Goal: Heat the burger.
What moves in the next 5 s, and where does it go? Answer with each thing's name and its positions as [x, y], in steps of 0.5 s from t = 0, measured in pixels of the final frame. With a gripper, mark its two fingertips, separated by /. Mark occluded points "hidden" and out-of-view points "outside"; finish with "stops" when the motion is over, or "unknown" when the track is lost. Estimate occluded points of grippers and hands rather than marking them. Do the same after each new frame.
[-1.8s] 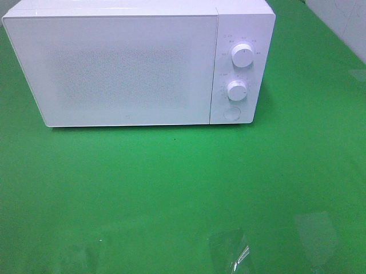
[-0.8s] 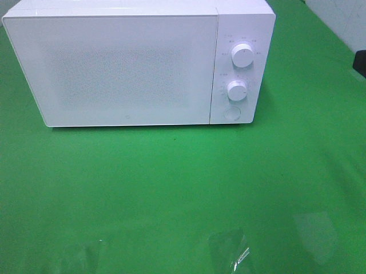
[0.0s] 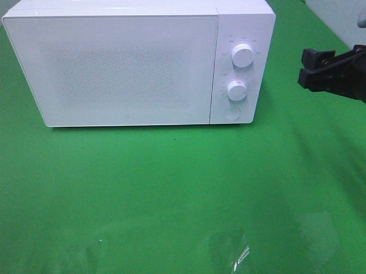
right gripper: [304, 58]/[307, 53] [262, 80]/[265, 75] [237, 113]/[240, 110] [238, 116]/[241, 113] [252, 116]/[253, 112] [249, 135]/[250, 130] [240, 136]/[240, 132] [236, 127]/[237, 123] [233, 118]/[233, 114] [233, 114]/[234, 110] [232, 114]/[232, 110]

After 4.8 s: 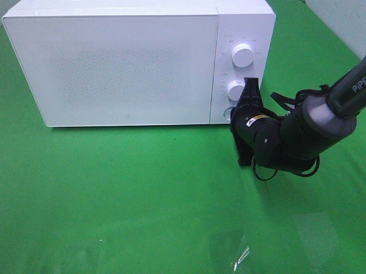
white microwave door: [118, 71] [118, 71] [118, 74] [107, 94] [77, 121] [64, 130] stops
right gripper: [233, 115]/[233, 111] [231, 114]/[231, 110] [230, 113]/[230, 109] [228, 113]/[229, 109] [228, 113]/[229, 109] [229, 111]/[229, 107] [227, 109]/[228, 105] [222, 110]/[224, 106] [218, 111]/[220, 108] [212, 123]/[217, 121] [222, 132]/[225, 85]

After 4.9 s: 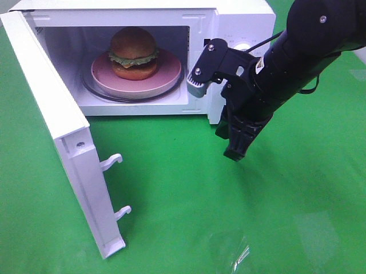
pink plate: [136, 73] [136, 73] [136, 73] [136, 73] [136, 73] [136, 73] [136, 73] [136, 73] [136, 73] [140, 76] [140, 81]
burger: [133, 54] [133, 54] [133, 54] [133, 54] [133, 54] [133, 54] [133, 54] [133, 54] [133, 54] [139, 56] [138, 61]
right gripper: [220, 133]/[226, 90] [231, 128]/[224, 63] [222, 121]/[210, 49] [207, 113]/[195, 40] [189, 108]/[176, 36] [168, 107]/[154, 41] [158, 112]/[149, 51] [152, 116]/[147, 57] [150, 104]/[148, 75] [152, 96]/[151, 87] [155, 98]/[154, 92]

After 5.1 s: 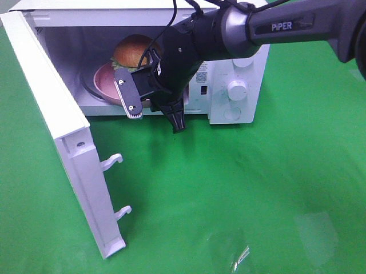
pink plate: [140, 82] [137, 83] [137, 87] [141, 96] [167, 103] [211, 111] [263, 122] [317, 132] [365, 136] [365, 132] hidden
burger: [137, 62] [134, 63] [132, 65] [137, 72] [164, 76] [208, 81] [260, 88] [315, 97] [365, 106] hidden hidden
right gripper: [156, 99]/[155, 93] [159, 100]/[159, 94] [165, 104]/[164, 99] [176, 114]/[175, 108] [207, 122]/[207, 116] [253, 138]/[252, 132] [304, 161]/[302, 154] [345, 179]/[342, 172] outside outside outside

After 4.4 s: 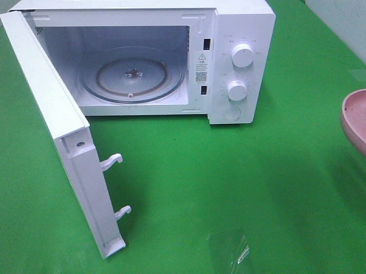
pink plate: [365, 132] hidden hidden hidden hidden hidden hidden [365, 183] stops
right gripper: outside outside outside outside outside [365, 197]/[365, 191] [365, 199]/[365, 188] [355, 170]/[365, 163] [361, 153]/[365, 146] outside outside

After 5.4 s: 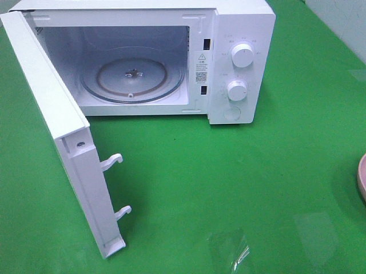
white microwave door: [64, 130] [64, 130] [64, 130] [64, 130] [64, 130] [64, 130] [64, 130] [64, 130] [64, 130] [64, 130] [73, 126]

